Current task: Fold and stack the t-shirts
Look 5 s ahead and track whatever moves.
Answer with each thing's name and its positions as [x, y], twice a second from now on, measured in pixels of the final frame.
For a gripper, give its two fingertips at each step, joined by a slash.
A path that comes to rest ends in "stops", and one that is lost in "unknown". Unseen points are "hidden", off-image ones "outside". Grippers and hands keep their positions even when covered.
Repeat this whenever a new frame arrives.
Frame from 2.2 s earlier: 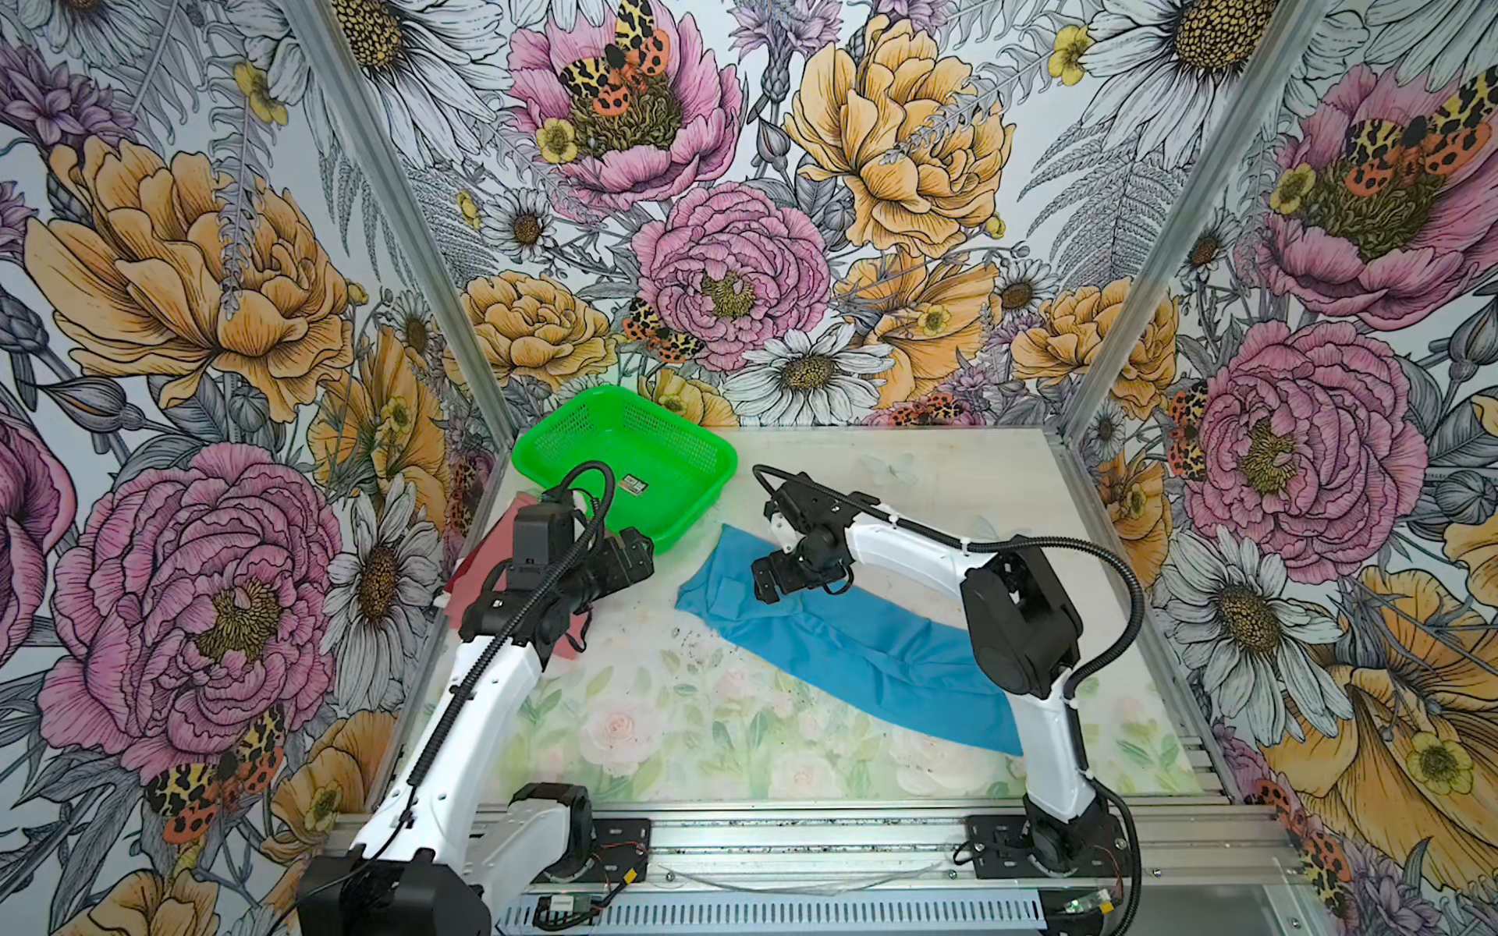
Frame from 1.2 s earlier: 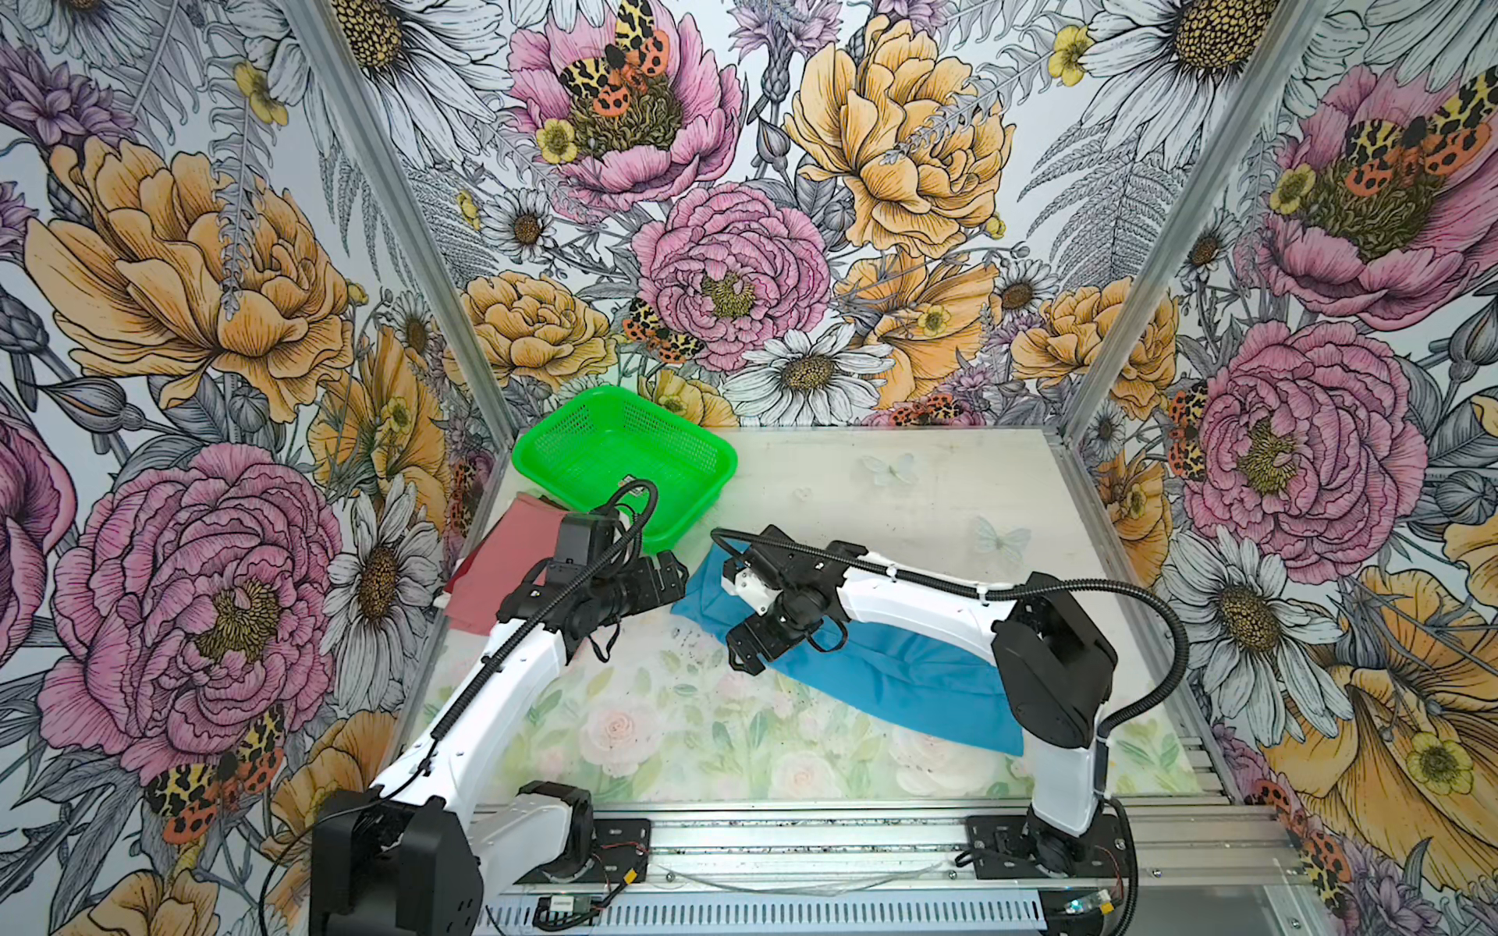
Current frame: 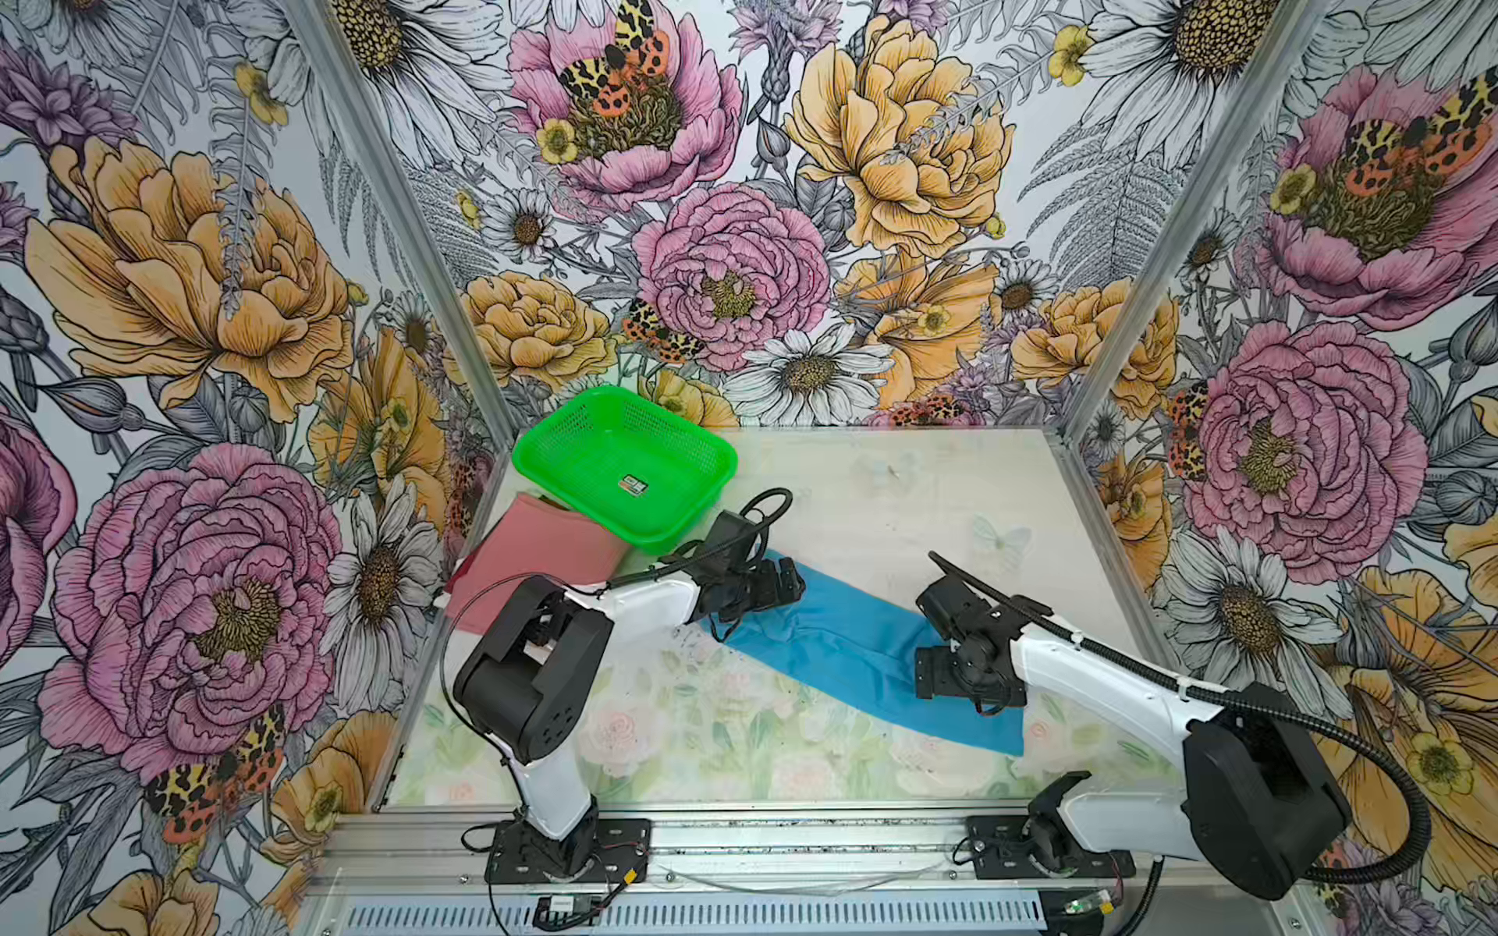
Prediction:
blue t-shirt: [859, 641] [874, 621] [872, 611] [848, 603] stops
left gripper: [801, 573]/[798, 601] [828, 508]/[835, 536] [848, 474]/[852, 501] [827, 478]/[832, 503] [853, 479]/[860, 501] [861, 469]/[859, 489] [857, 452]/[840, 470] [831, 503]/[819, 523] [806, 554]/[797, 577] [793, 635]/[790, 655] [793, 695]/[790, 710]
right gripper: [918, 660]/[920, 697] [881, 691]/[887, 731] [817, 702]/[827, 744] [811, 663]/[814, 701] [829, 687]/[834, 728] [827, 685]/[832, 726] [812, 665]/[814, 704] [837, 656]/[839, 694] [861, 647]/[863, 683] [894, 665]/[896, 698] [902, 703]/[903, 735]

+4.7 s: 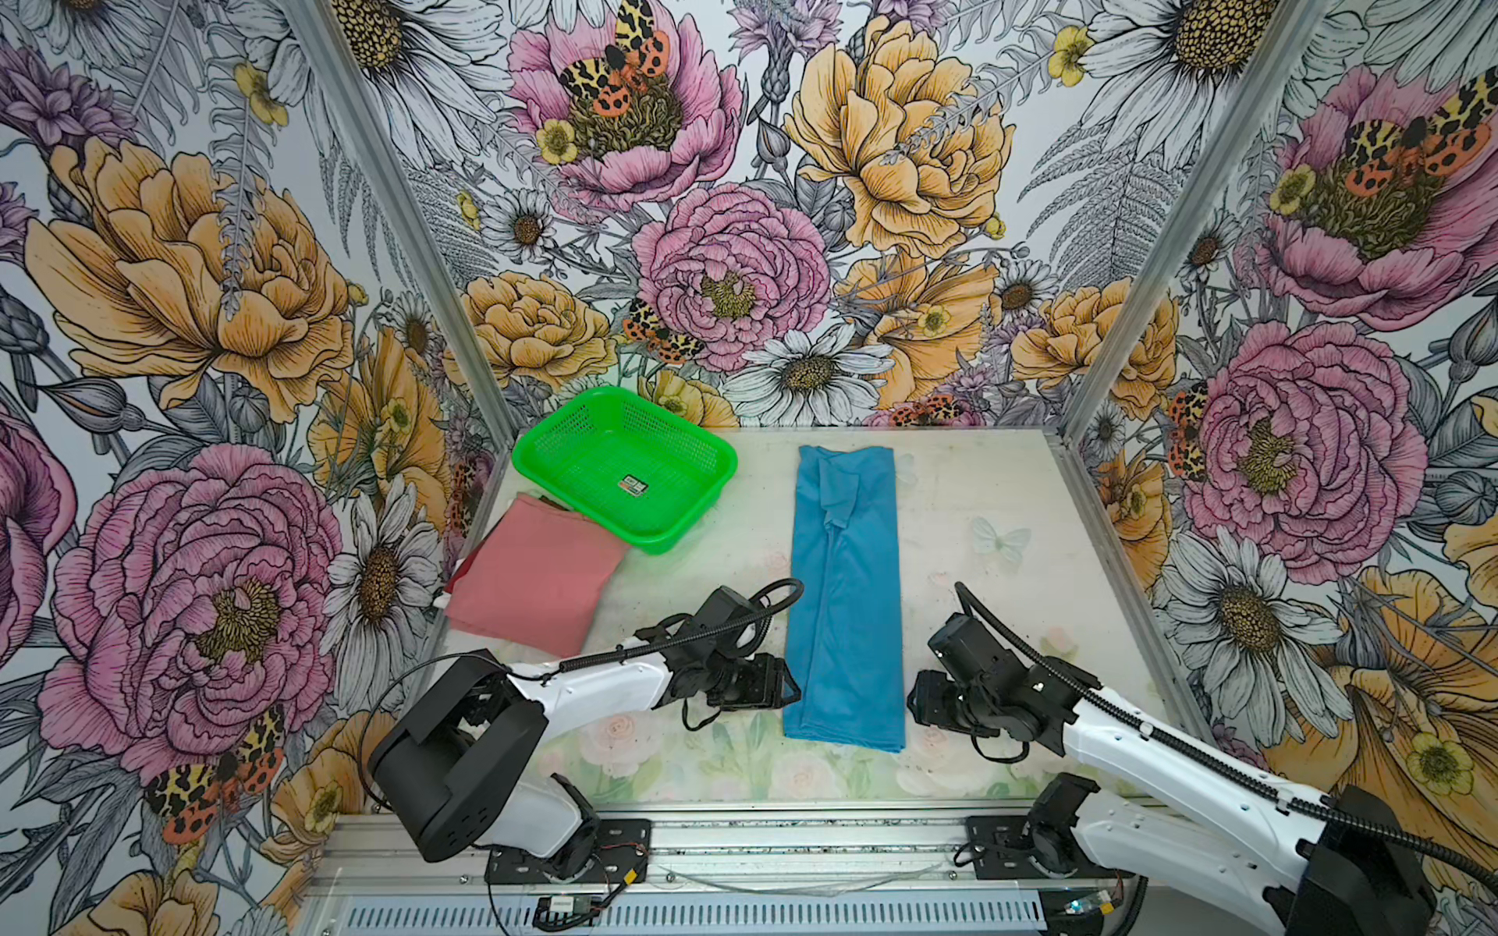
blue t-shirt: [845, 599] [845, 599] [845, 599] [847, 604] [845, 604] [844, 604] [843, 592] [843, 564] [843, 545] stops
left gripper: [796, 686]/[796, 702] [791, 702]/[786, 716] [798, 718]/[796, 725] [791, 723]/[789, 730] [791, 723]/[789, 730] [784, 729]/[782, 736] [785, 691]/[783, 698] [796, 595]/[794, 602] [801, 534]/[798, 541] [804, 521]/[802, 531] [798, 545]/[792, 560]
right gripper: [913, 688]/[915, 721] [894, 714]/[894, 744] [896, 732]/[896, 746] [908, 746]/[908, 758] [896, 742]/[899, 751] [899, 749]/[900, 758] [900, 721]/[900, 730] [896, 629]/[896, 639] [890, 557]/[890, 566] [891, 544]/[891, 557] [884, 558]/[883, 575]

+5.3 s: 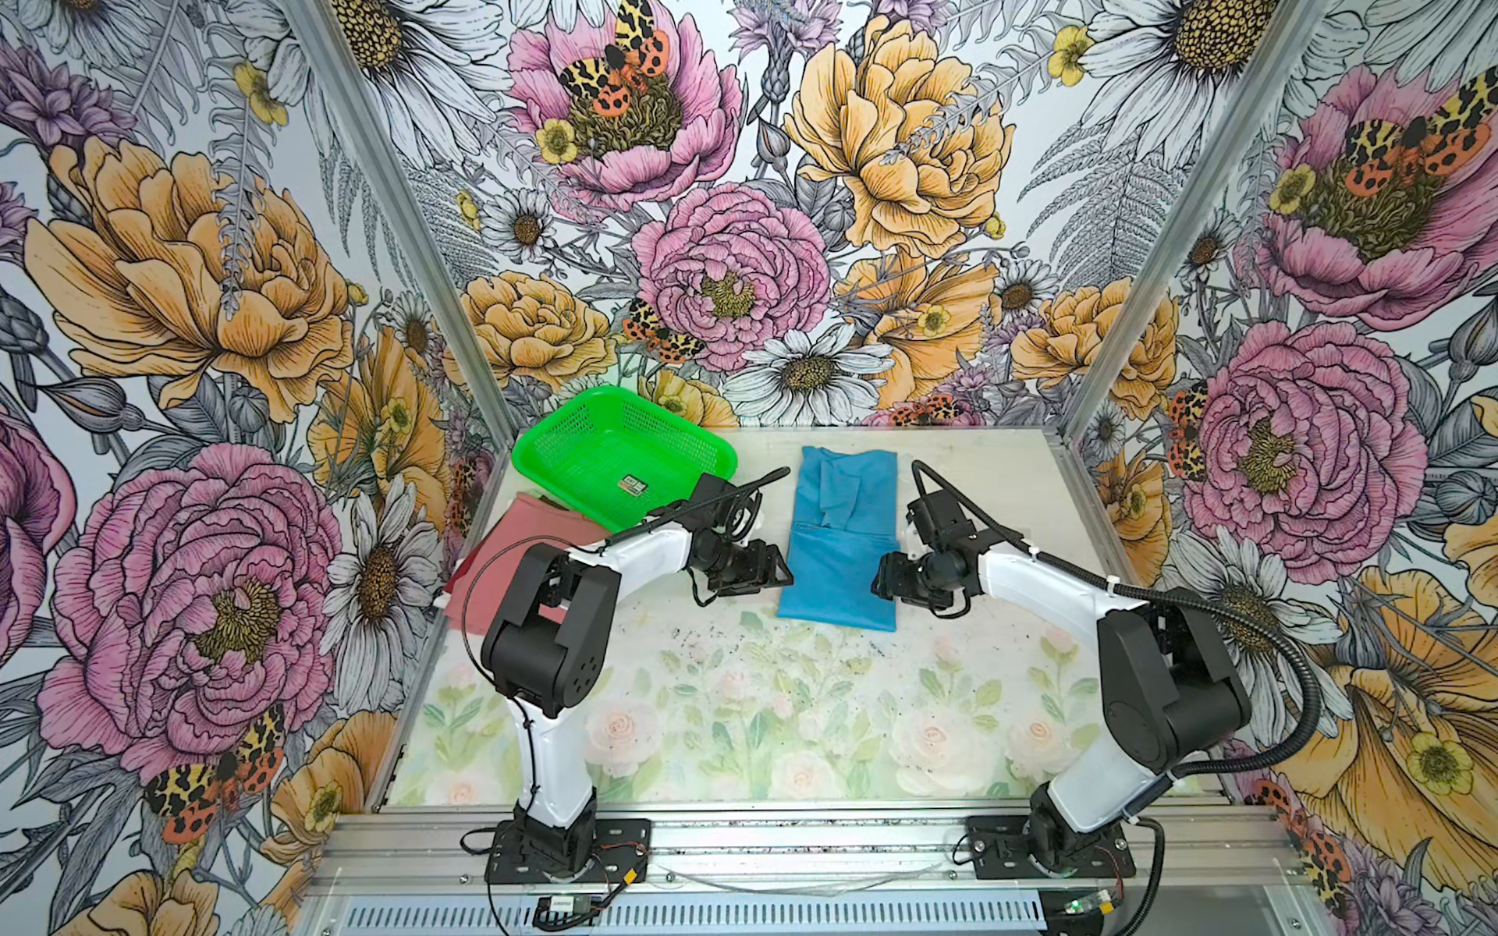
blue t-shirt: [843, 541] [843, 541] [843, 543] [845, 550] [842, 588] [825, 645] [826, 633] [831, 613] [837, 595] stops
left gripper: [791, 571]/[782, 587] [793, 606]/[785, 616] [789, 613]/[785, 620] [784, 619]/[782, 626] [778, 645]/[776, 652] [764, 685]/[761, 692] [778, 614]/[775, 621] [794, 553]/[791, 561] [808, 525]/[806, 532] [805, 523]/[808, 536] [791, 531]/[803, 555]
right gripper: [878, 573]/[875, 594] [882, 613]/[882, 629] [881, 623]/[882, 633] [882, 636]/[882, 646] [868, 675]/[870, 685] [851, 739]/[854, 748] [878, 659]/[881, 669] [893, 594]/[895, 604] [898, 571]/[899, 580] [894, 552]/[887, 567] [875, 531]/[859, 555]

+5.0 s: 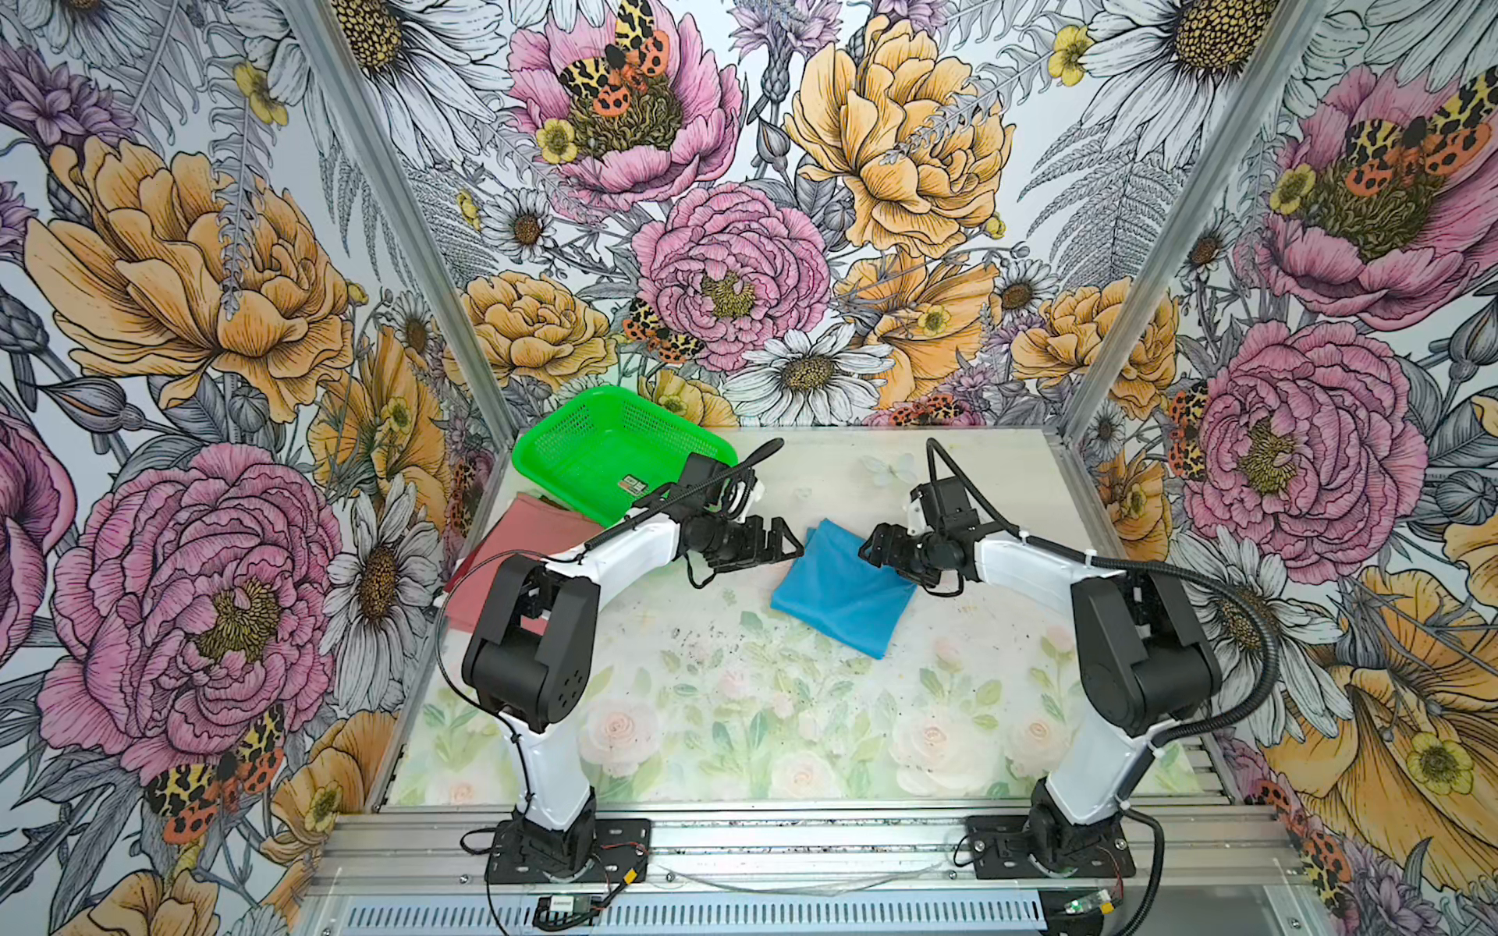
blue t-shirt: [845, 587] [850, 580] [848, 581] [843, 584] [834, 588] [826, 594] [814, 602] [801, 608] stops
left gripper: [791, 531]/[803, 555] [810, 522]/[822, 550] [812, 526]/[821, 555] [818, 537]/[822, 568] [829, 555]/[829, 586] [818, 568]/[818, 592] [803, 583]/[803, 602] [791, 592]/[789, 611] stops
right gripper: [875, 531]/[859, 555] [871, 517]/[885, 536] [894, 531]/[892, 560] [886, 548]/[886, 579] [868, 551]/[868, 584] [857, 555]/[857, 588] [858, 558]/[858, 591] [853, 566]/[855, 599] [847, 576]/[845, 611] [839, 569]/[831, 601] [853, 569]/[841, 600]

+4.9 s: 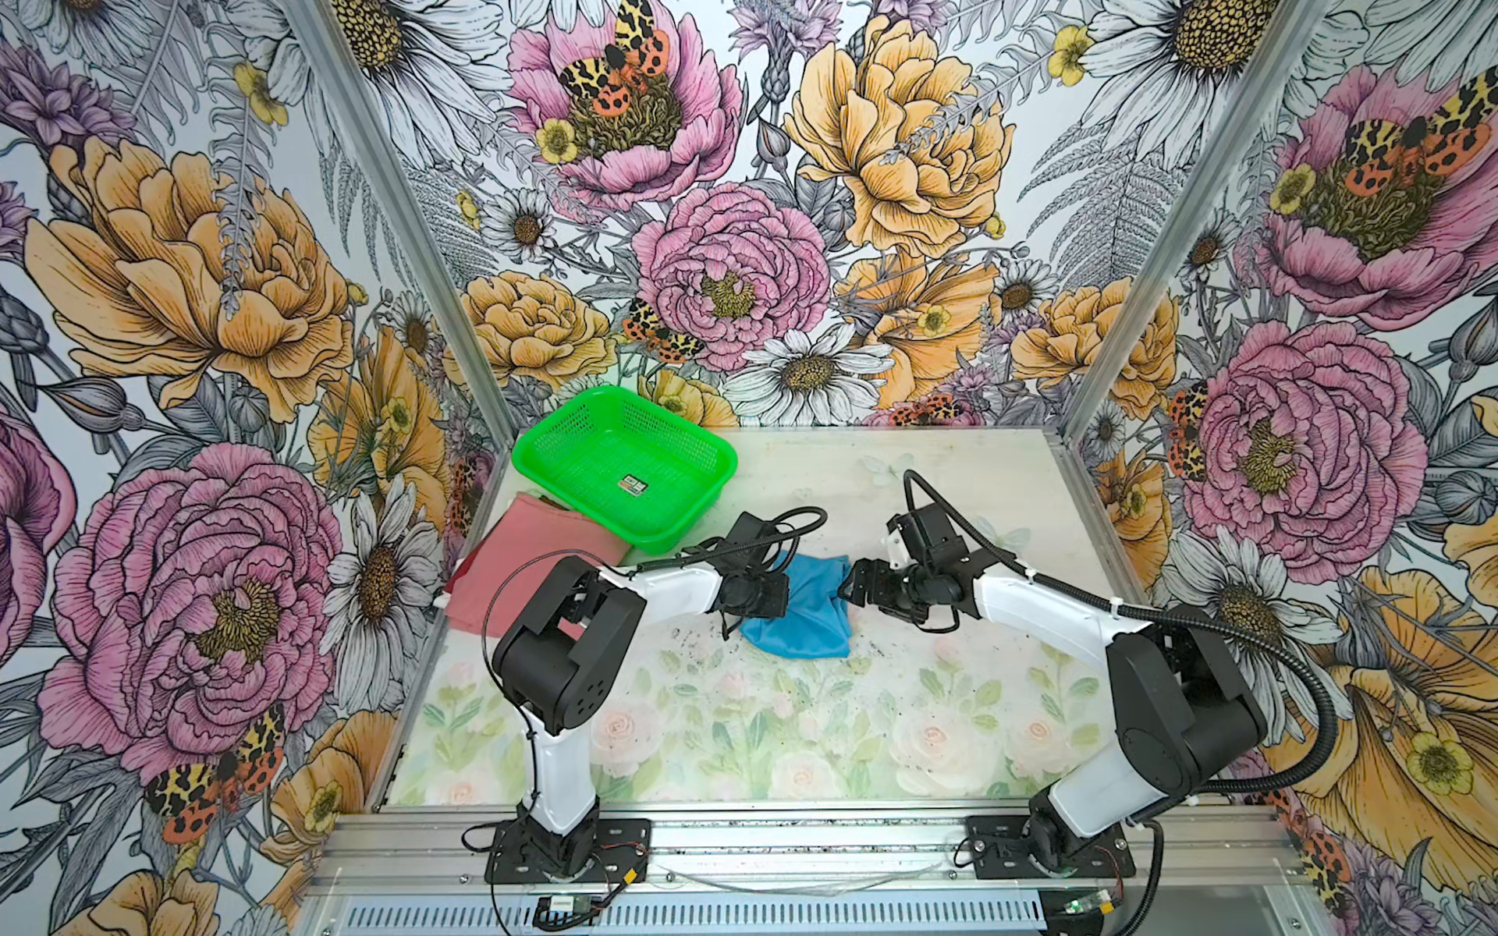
blue t-shirt: [798, 606] [798, 606] [797, 606] [794, 606] [795, 604] [786, 607] [786, 608] [786, 608] [734, 631] [650, 616] [580, 583]
left gripper: [786, 594]/[784, 613] [785, 596]/[782, 615] [786, 599]/[784, 615] [792, 604]/[789, 613] [797, 605]/[795, 614] [797, 600]/[795, 609] [799, 598]/[796, 607] [792, 601]/[790, 610] [736, 620]/[734, 631] [649, 620]/[644, 632] [582, 582]/[578, 592]
right gripper: [854, 569]/[843, 599] [849, 572]/[836, 606] [836, 578]/[826, 604] [812, 587]/[812, 597] [809, 589]/[811, 599] [806, 596]/[806, 605] [800, 599]/[800, 608] [796, 599]/[796, 608] [844, 595]/[865, 612] [848, 598]/[877, 617] [850, 605]/[883, 624]

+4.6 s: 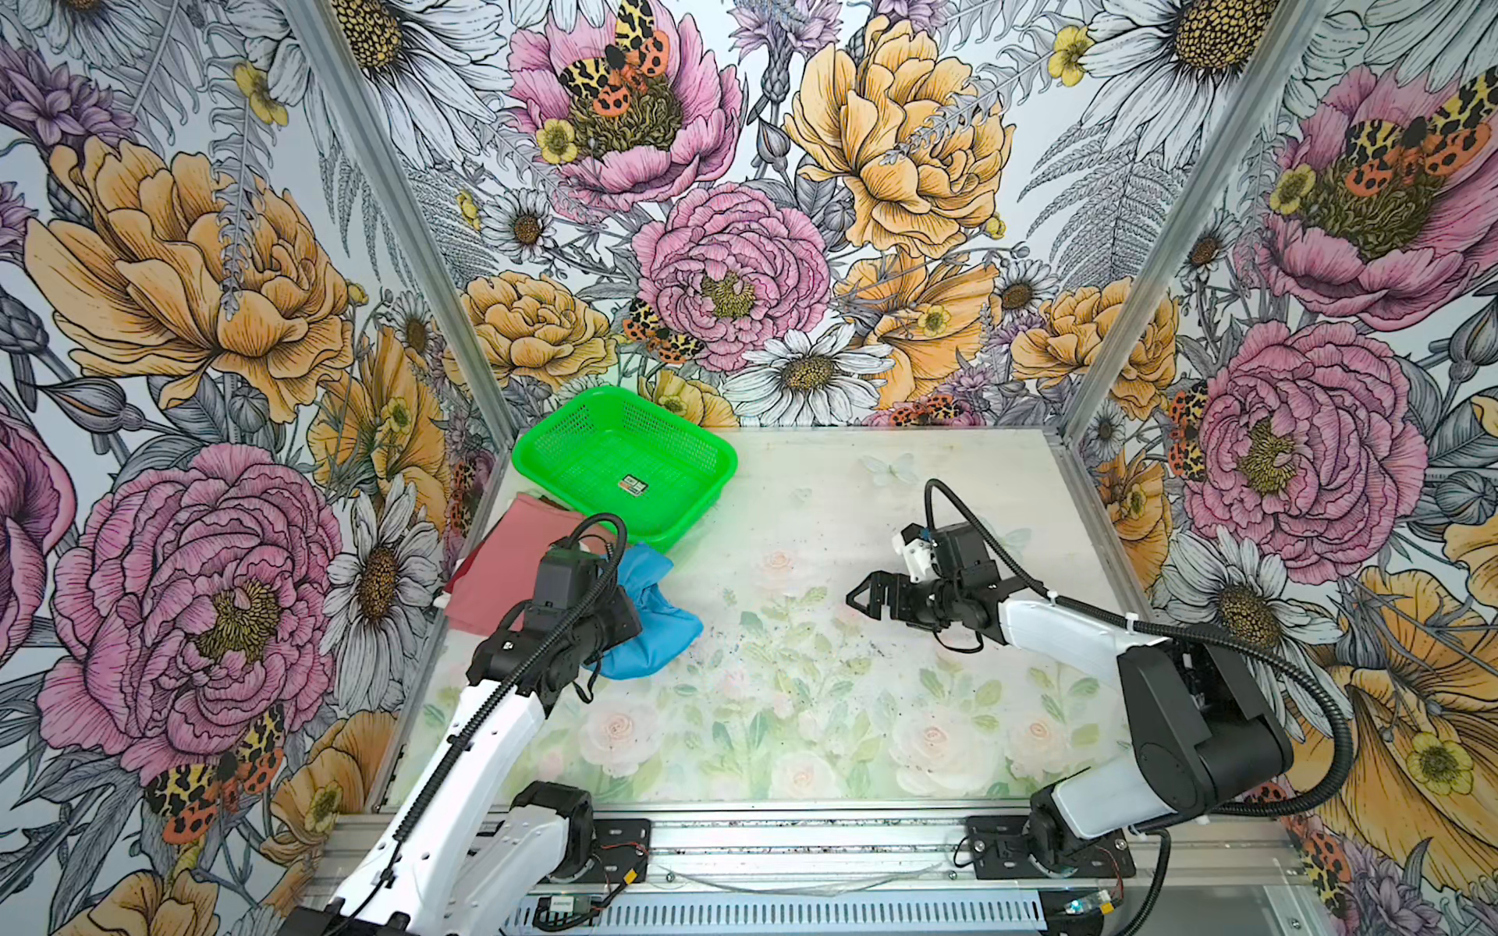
blue t-shirt: [639, 613] [571, 578] [547, 563] [547, 560] [555, 565] [555, 570] stops
left gripper: [637, 620]/[632, 632] [574, 576]/[569, 586] [555, 558]/[550, 567] [558, 547]/[553, 559] [560, 540]/[553, 559] [528, 537]/[537, 555] [544, 510]/[563, 533] [551, 509]/[573, 530] [557, 517]/[585, 538] [536, 496]/[568, 517] [553, 485]/[586, 504]
right gripper: [847, 599]/[878, 618] [851, 606]/[883, 625] [852, 608]/[885, 627] [853, 608]/[885, 627] [856, 609]/[887, 629] [855, 610]/[887, 629] [781, 638]/[825, 661] [733, 660]/[789, 684] stops

